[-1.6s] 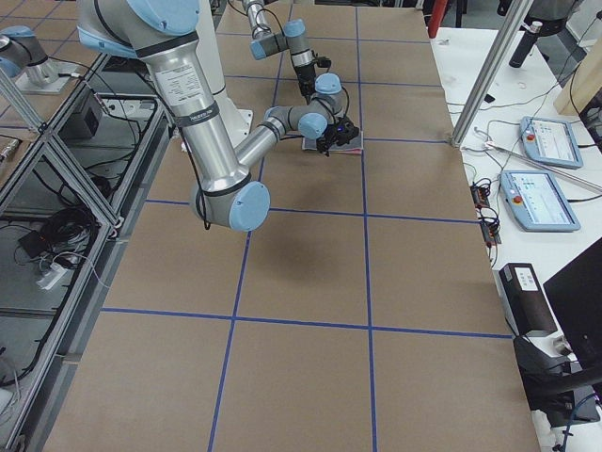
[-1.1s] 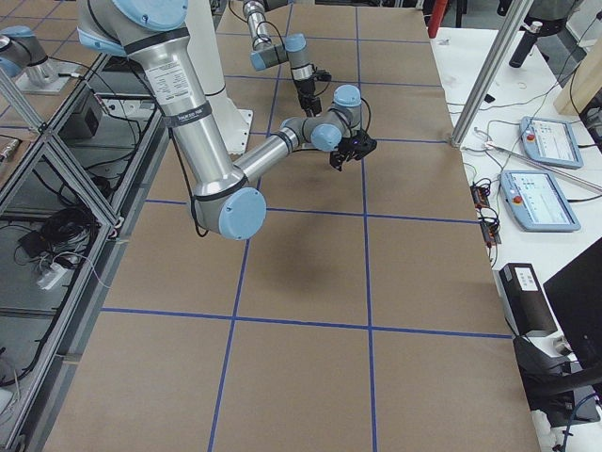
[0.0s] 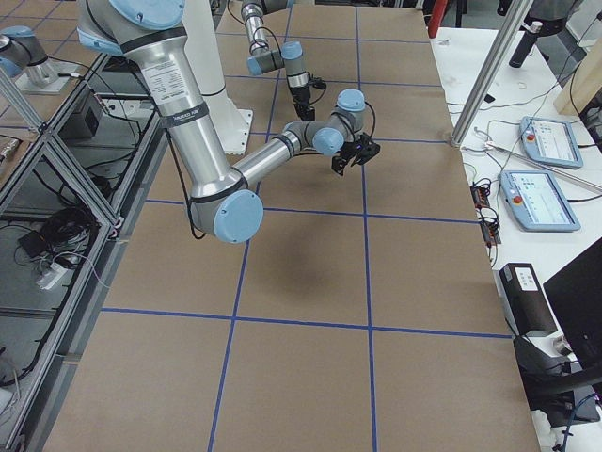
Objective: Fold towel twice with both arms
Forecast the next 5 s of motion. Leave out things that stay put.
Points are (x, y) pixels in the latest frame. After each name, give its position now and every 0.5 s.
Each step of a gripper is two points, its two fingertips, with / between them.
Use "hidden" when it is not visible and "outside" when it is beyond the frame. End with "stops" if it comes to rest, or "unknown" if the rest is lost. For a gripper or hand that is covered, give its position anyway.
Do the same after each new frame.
grey and pink towel: (333, 140) (333, 140) (333, 140) (333, 140) (333, 140) (333, 139) (334, 138) (340, 138) (346, 138) (350, 138) (354, 138)
robot's left gripper: (306, 128)/(310, 130) (306, 129)/(310, 131) (306, 129)/(310, 131) (305, 129)/(309, 131) (307, 130)/(307, 131) (307, 130)/(307, 130) (316, 126)/(316, 126) (333, 126)/(333, 126) (348, 126)/(349, 126) (358, 132)/(359, 132) (365, 132)/(365, 132)

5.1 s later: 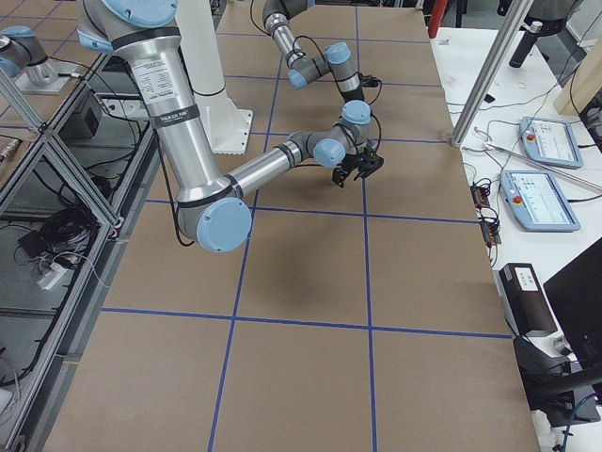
robot's left gripper: (365, 131)/(366, 131) (369, 130)/(369, 130) (372, 133)/(372, 133) (374, 135)/(375, 135) (373, 131)/(384, 132) (373, 128)/(387, 129) (369, 133)/(383, 135) (366, 135)/(379, 137) (365, 132)/(378, 134) (355, 137)/(368, 141) (361, 132)/(374, 134)

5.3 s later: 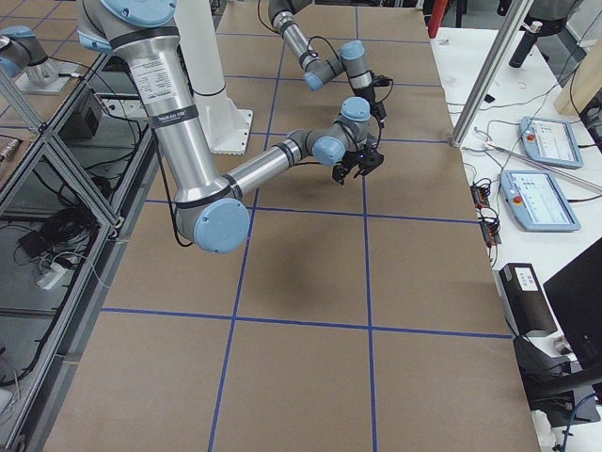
robot's left gripper: (367, 127)/(380, 128) (367, 128)/(380, 130) (366, 129)/(380, 131) (366, 129)/(380, 132) (365, 130)/(379, 133) (368, 125)/(382, 127) (356, 89)/(368, 92) (332, 45)/(334, 54) (329, 17)/(325, 27) (327, 1)/(322, 9) outside/(319, 4)
robot's right gripper: (360, 169)/(342, 183) (360, 169)/(341, 182) (360, 168)/(342, 182) (360, 167)/(341, 181) (360, 167)/(341, 181) (361, 167)/(343, 181) (371, 167)/(352, 182) (371, 190)/(360, 212) (363, 223)/(363, 251) (349, 245)/(354, 275) (344, 252)/(349, 283)

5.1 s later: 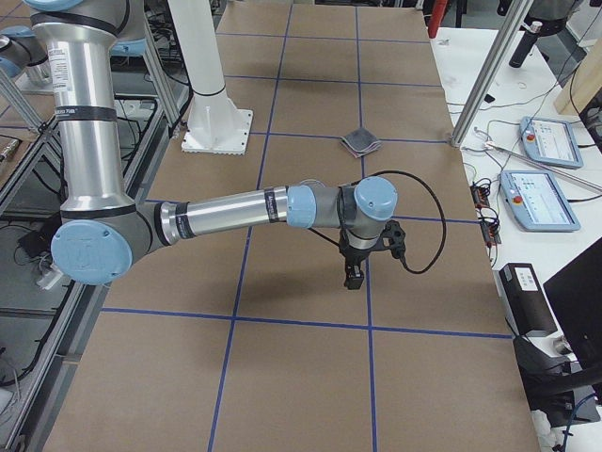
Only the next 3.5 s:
robot's right gripper: (343, 253)/(348, 284) (339, 258)/(343, 289) (337, 260)/(341, 291) (333, 262)/(336, 294) (332, 261)/(335, 293) (326, 254)/(329, 285) stops

